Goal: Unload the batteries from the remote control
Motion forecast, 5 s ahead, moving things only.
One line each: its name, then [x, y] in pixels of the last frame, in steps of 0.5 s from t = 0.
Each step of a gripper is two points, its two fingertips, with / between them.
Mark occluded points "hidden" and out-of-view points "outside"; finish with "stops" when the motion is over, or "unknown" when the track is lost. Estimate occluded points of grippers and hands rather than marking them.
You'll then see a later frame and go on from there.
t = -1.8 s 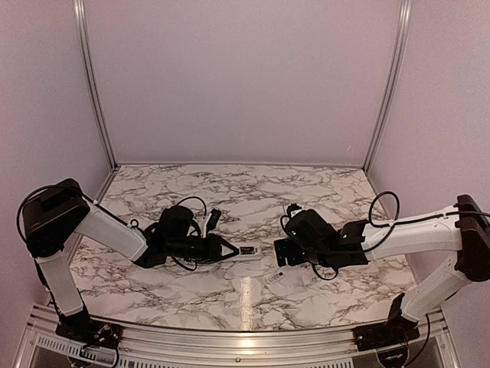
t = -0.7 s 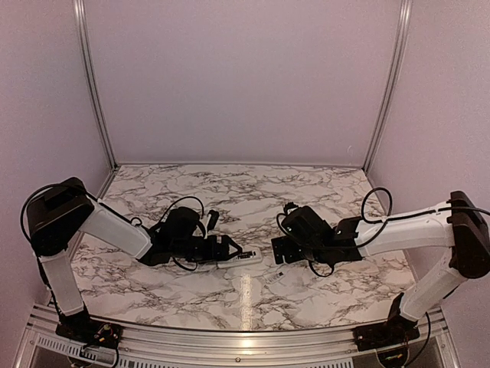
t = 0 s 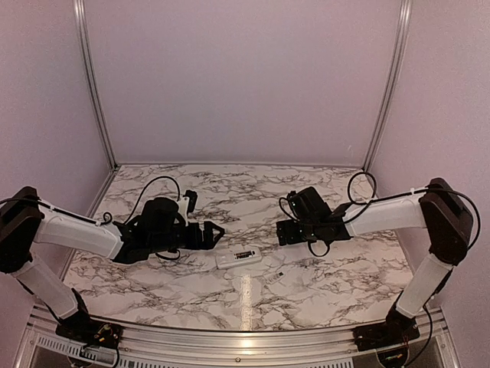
thin clear screwdriver: hidden hidden hidden hidden [270, 218] [258, 217] [238, 229] [217, 234] [208, 235] [206, 235] [199, 234]
robot's left gripper: [200, 231]/[223, 232] [175, 218]/[201, 219] [163, 214]/[189, 213] [161, 214]/[187, 214] [163, 215]/[188, 216] [173, 217]/[194, 219] [188, 223]/[203, 224] [198, 231]/[208, 230] [200, 228]/[206, 225] [204, 226]/[204, 225] [193, 219]/[193, 219]
robot's right gripper: [278, 233]/[302, 229] [281, 227]/[295, 225] [286, 226]/[289, 225] [288, 229]/[291, 229] [280, 219]/[283, 218] [264, 227]/[266, 225] [246, 246]/[247, 243] [226, 245]/[228, 242] [218, 249]/[220, 246] [217, 251]/[219, 248] [209, 256]/[229, 235]

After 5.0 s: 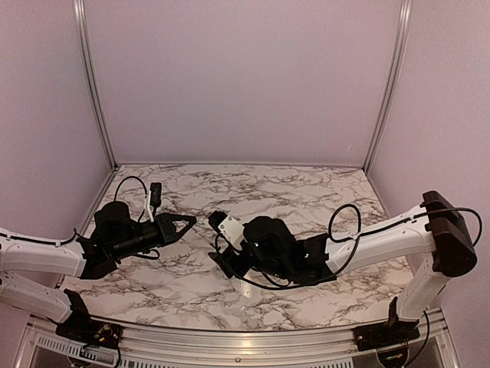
thin clear screwdriver: [200, 235] [193, 231] [188, 229] [187, 231] [186, 230] [185, 229] [186, 229] [185, 229] [184, 227] stops
robot's left gripper: [194, 220]/[195, 220] [184, 216]/[185, 216] [179, 215]/[179, 215] [176, 216]/[177, 216] [172, 213]/[172, 213] [172, 214]/[172, 214] [173, 214]/[172, 213] [171, 214]/[171, 214] [170, 213]/[170, 212] [168, 211]/[168, 211] [167, 209]/[167, 208]
robot's right gripper: [210, 255]/[228, 235] [214, 248]/[241, 226] [221, 233]/[242, 223] [219, 228]/[226, 229] [203, 230]/[205, 233] [193, 234]/[194, 237] [185, 231]/[186, 234] [180, 227]/[181, 230] [179, 224]/[179, 227] [178, 222]/[179, 224] [178, 219]/[178, 220]

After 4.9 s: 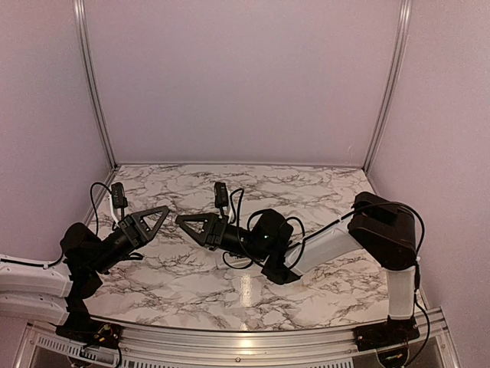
thin clear screwdriver: [182, 224] [182, 226] [200, 225] [229, 225] [267, 215] [295, 211] [301, 215] [303, 218] [305, 219] [306, 219] [304, 222]
robot's left gripper: [167, 209]/[167, 208] [165, 212]/[167, 210] [155, 208]/[160, 209] [167, 213]/[179, 216] [190, 225]/[208, 234] [206, 237]/[223, 253] [212, 249]/[228, 267] [225, 252]/[236, 267] [229, 255]/[238, 268] stops
robot's right gripper: [178, 219]/[178, 220] [180, 223]/[181, 224] [201, 221]/[201, 222] [227, 220]/[228, 220] [268, 213]/[270, 213] [301, 210]/[303, 210] [301, 214]/[303, 214] [302, 219]/[304, 219] [307, 217]/[309, 217] [308, 216]/[310, 216] [304, 221]/[307, 221]

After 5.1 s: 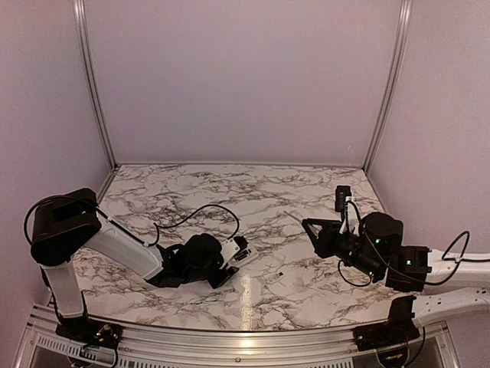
white remote control: [238, 260] [231, 258] [224, 249] [222, 246] stops
thin clear screwdriver: [303, 223] [296, 227] [292, 226] [284, 226] [265, 237] [248, 241] [244, 240] [242, 239] [241, 237] stops
small black battery: [243, 257] [235, 255] [228, 245] [226, 242] [228, 238] stops
robot's left gripper: [226, 257]/[236, 270] [218, 255]/[228, 269] [209, 248]/[221, 261] [207, 245]/[219, 259] [210, 240]/[223, 254] [208, 241]/[221, 254] [209, 240]/[222, 253] [210, 241]/[223, 254] [210, 239]/[223, 251] [209, 241]/[222, 253] [208, 243]/[222, 256]
robot's right gripper: [304, 221]/[306, 221] [295, 224]/[298, 224] [291, 224]/[294, 224] [285, 221]/[287, 220] [262, 239]/[264, 237] [244, 242]/[247, 241] [239, 240]/[242, 239] [240, 239]/[242, 238] [238, 237]/[241, 235] [236, 238]/[239, 237] [236, 240]/[239, 239]

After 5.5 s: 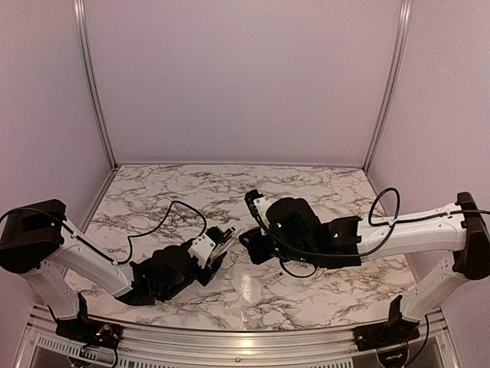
white remote control: [224, 242] [224, 244] [227, 246] [229, 245] [228, 245] [227, 246] [228, 249] [228, 249] [230, 250] [235, 254] [239, 258]
thin clear screwdriver: [243, 238] [239, 239] [234, 241] [244, 240] [246, 239] [244, 241] [240, 247] [241, 247] [245, 245] [272, 235] [291, 230]
small black battery: [228, 235] [227, 237] hidden [234, 238] [233, 238] [233, 240] [236, 253] [253, 315] [251, 328] stops
robot's left gripper: [212, 242]/[226, 254] [210, 243]/[223, 256] [212, 245]/[224, 258] [216, 244]/[229, 257] [216, 243]/[230, 257] [214, 245]/[228, 259] [215, 248]/[228, 262] [216, 248]/[228, 263] [216, 248]/[229, 263] [222, 246]/[234, 261] [227, 257]/[237, 273]
robot's right gripper: [241, 238]/[244, 237] [237, 240]/[240, 238] [235, 242]/[238, 240] [243, 241]/[247, 240] [246, 239]/[249, 238] [242, 241]/[245, 240] [238, 248]/[241, 246] [239, 248]/[241, 247] [242, 246]/[245, 245] [272, 232]/[275, 231] [290, 228]/[293, 227]

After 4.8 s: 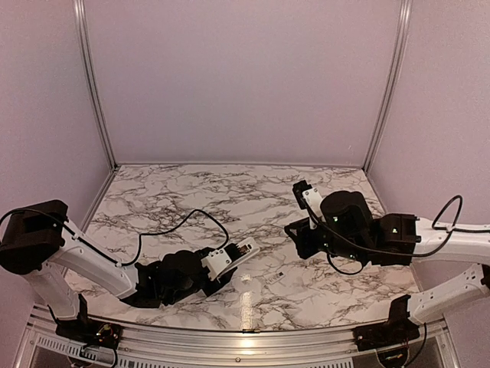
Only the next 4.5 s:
white remote control: [238, 255] [240, 261] [237, 258] [232, 252] [224, 249] [219, 244] [218, 243] [217, 246] stops
thin clear screwdriver: [287, 229] [295, 231] [291, 212] [287, 221] [279, 236] [272, 243] [260, 244] [247, 241] [239, 239] [237, 240]
robot's left gripper: [224, 253]/[235, 268] [226, 257]/[236, 273] [223, 256]/[233, 271] [219, 249]/[230, 264] [208, 247]/[220, 262] [204, 242]/[216, 257] [201, 241]/[214, 254] [202, 244]/[214, 258] stops
robot's right gripper: [286, 228]/[289, 227] [294, 230]/[296, 229] [291, 213]/[294, 211] [287, 218]/[290, 216] [279, 235]/[281, 233] [269, 242]/[272, 239] [258, 245]/[260, 242] [244, 244]/[246, 241] [236, 241]/[238, 238] [235, 240]/[237, 237]

